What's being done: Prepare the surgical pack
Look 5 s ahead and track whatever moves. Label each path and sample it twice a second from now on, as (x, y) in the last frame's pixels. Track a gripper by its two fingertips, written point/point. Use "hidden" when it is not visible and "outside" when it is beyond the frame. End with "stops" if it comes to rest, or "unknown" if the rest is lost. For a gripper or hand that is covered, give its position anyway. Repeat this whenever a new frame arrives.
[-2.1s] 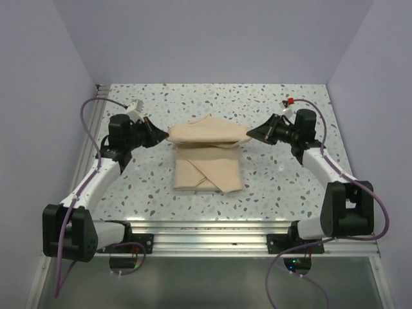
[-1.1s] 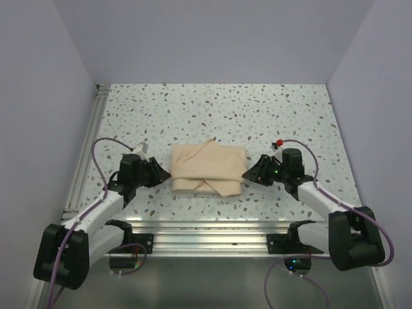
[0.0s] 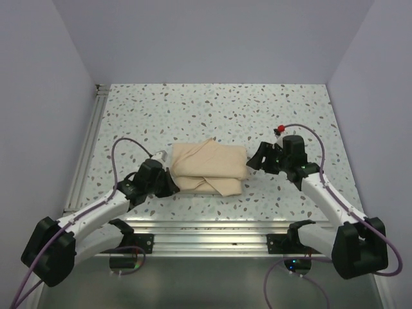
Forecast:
beige cloth-wrapped pack: (209, 168) (218, 157) (229, 147) (229, 147) (229, 147) (230, 147) (231, 147) (230, 146) (229, 144) (225, 142) (226, 141)
robot's left gripper: (179, 190)/(179, 190) (187, 170)/(187, 170) (190, 139)/(190, 139) (198, 162)/(198, 162) (203, 169)/(203, 169) (210, 174)/(210, 174) (214, 170)/(214, 170) (216, 167)/(216, 167) (217, 164)/(217, 164) stops
robot's right gripper: (248, 163)/(259, 165) (245, 157)/(255, 158) (222, 149)/(236, 146) (214, 151)/(229, 143) (219, 148)/(231, 140) (223, 143)/(223, 143) (225, 137)/(225, 137) (215, 140)/(216, 140) (210, 142)/(210, 142) (201, 140)/(201, 141) (201, 144)/(201, 144)

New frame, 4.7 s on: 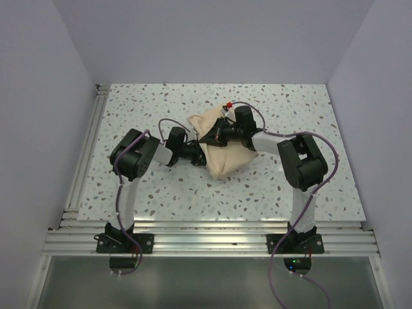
beige cloth-wrapped pack: (223, 141) (227, 143) (226, 144) (226, 144) (227, 145) (227, 145) (227, 145) (222, 148) (217, 151) stops
robot's left gripper: (218, 163)/(218, 163) (218, 163)/(218, 163) (214, 169)/(214, 169) (197, 157)/(197, 157) (188, 141)/(191, 140) (183, 141)/(186, 141) (182, 142)/(186, 141) (181, 138)/(185, 137) (177, 132)/(181, 132) (176, 136)/(186, 134) (179, 138)/(188, 136)
robot's right gripper: (199, 143)/(199, 143) (208, 146)/(208, 146) (206, 149)/(206, 150) (203, 151)/(207, 153) (217, 132)/(226, 135) (228, 134)/(239, 139) (227, 138)/(237, 142) (214, 147)/(215, 147) (188, 178)/(193, 178) (199, 173)/(210, 171) (227, 179)/(241, 181)

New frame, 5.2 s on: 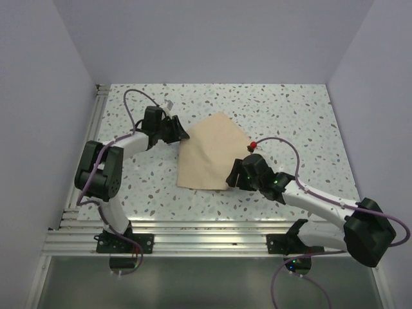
beige cloth-wrapped pack: (214, 153) (214, 154) (212, 156) (207, 158) (208, 158) (210, 158) (210, 158) (211, 159) (212, 160) (214, 163) (217, 166)
robot's left gripper: (183, 138)/(188, 137) (186, 140)/(186, 140) (181, 158)/(181, 158) (179, 175)/(179, 175) (172, 186)/(181, 180) (172, 158)/(188, 158) (175, 142)/(191, 144) (176, 142)/(192, 144) (191, 145)/(205, 151) (207, 153)/(219, 161) (217, 160)/(227, 168)
robot's right gripper: (227, 180)/(239, 182) (229, 183)/(230, 183) (239, 174)/(240, 174) (242, 160)/(242, 160) (243, 154)/(252, 157) (231, 172)/(243, 176) (224, 193)/(235, 200) (224, 197)/(227, 199) (235, 203)/(235, 204) (243, 207)/(243, 208) (243, 207)/(244, 208)

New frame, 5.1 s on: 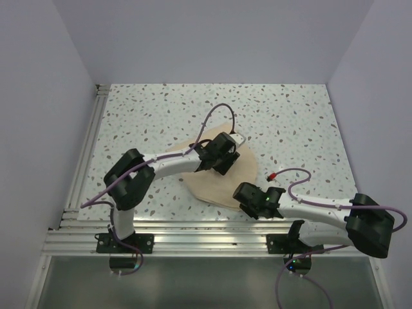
beige cloth-wrapped pack: (218, 167) (217, 165) (216, 162) (215, 160) (211, 156) (209, 152) (208, 151) (206, 149) (206, 149) (207, 152) (211, 159)
robot's left gripper: (217, 160)/(226, 168) (224, 165)/(225, 166) (225, 163)/(226, 164) (218, 156)/(219, 156) (215, 147)/(216, 147) (218, 143)/(219, 143) (218, 142)/(218, 143) (216, 140)/(217, 140) (215, 142)/(216, 142) (218, 145)/(218, 145) (225, 154)/(226, 154)
robot's right gripper: (243, 207)/(244, 208) (244, 205)/(244, 206) (244, 202)/(245, 203) (241, 191)/(242, 191) (237, 181)/(237, 182) (224, 173)/(224, 173) (210, 162)/(210, 162) (206, 161)/(207, 161) (207, 163)/(208, 163) (210, 165)/(211, 165) (211, 165)/(211, 165)

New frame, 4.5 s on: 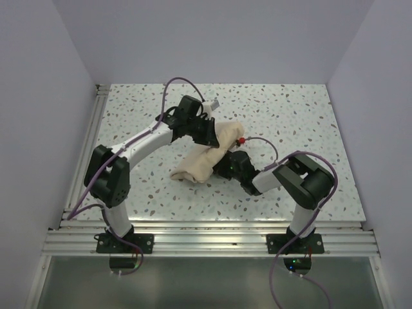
beige cloth-wrapped pack: (207, 152) (211, 159) (215, 166) (215, 167) (213, 165) (210, 164) (209, 164) (207, 166) (206, 168) (206, 170) (207, 172)
robot's left gripper: (218, 145)/(219, 146) (225, 154)/(226, 155) (230, 166)/(231, 166) (229, 168)/(231, 169) (218, 161)/(230, 167) (211, 171)/(222, 179) (210, 181)/(212, 183) (201, 189)/(211, 194) (193, 193)/(208, 201) (173, 181)/(195, 185) (165, 189)/(182, 188)
robot's right gripper: (211, 165)/(211, 166) (211, 165)/(212, 165) (227, 172)/(229, 174) (252, 171)/(258, 176) (246, 151)/(260, 159) (236, 155)/(251, 161) (237, 156)/(247, 159) (235, 152)/(249, 156) (234, 146)/(251, 149) (234, 135)/(252, 137) (220, 137)/(235, 135)

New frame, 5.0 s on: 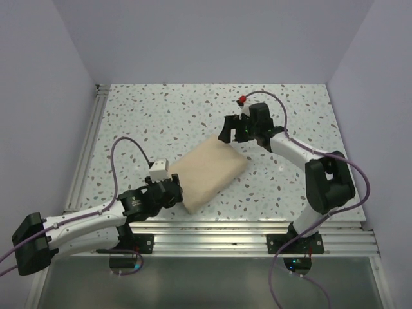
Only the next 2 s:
robot's left gripper: (165, 190)/(181, 189) (172, 188)/(184, 187) (156, 172)/(177, 171) (148, 170)/(170, 170) (152, 171)/(174, 173)
robot's right gripper: (219, 138)/(235, 135) (220, 143)/(235, 141) (238, 135)/(256, 134) (259, 159)/(278, 160) (259, 163)/(278, 164)

